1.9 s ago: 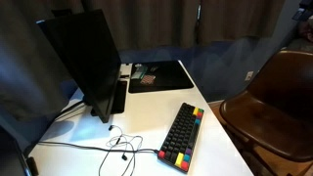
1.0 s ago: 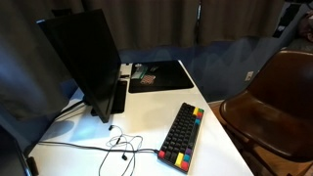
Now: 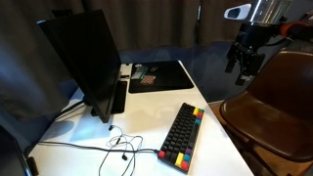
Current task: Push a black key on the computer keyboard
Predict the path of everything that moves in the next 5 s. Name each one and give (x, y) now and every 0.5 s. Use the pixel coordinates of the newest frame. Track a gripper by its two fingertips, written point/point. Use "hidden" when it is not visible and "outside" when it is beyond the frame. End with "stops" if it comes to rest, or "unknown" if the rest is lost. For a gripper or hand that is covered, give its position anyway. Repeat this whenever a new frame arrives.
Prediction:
gripper: (228, 72)/(238, 84) (227, 72)/(237, 83) (209, 86)/(218, 99) (192, 104)/(195, 110) (188, 111)/(188, 112) (187, 118)/(187, 118) (183, 120)/(183, 120) stops

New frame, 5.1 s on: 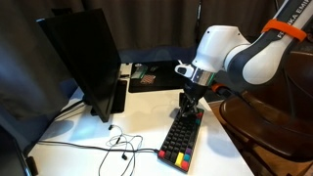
gripper: (181, 119)/(181, 119) (181, 119)/(181, 119) (181, 120)/(181, 120) (181, 120)/(181, 120) (181, 120)/(181, 120) (181, 120)/(181, 120) (180, 118)/(180, 118) (178, 112)/(179, 115) (178, 98)/(182, 108) (183, 74)/(188, 87) (197, 53)/(202, 65)

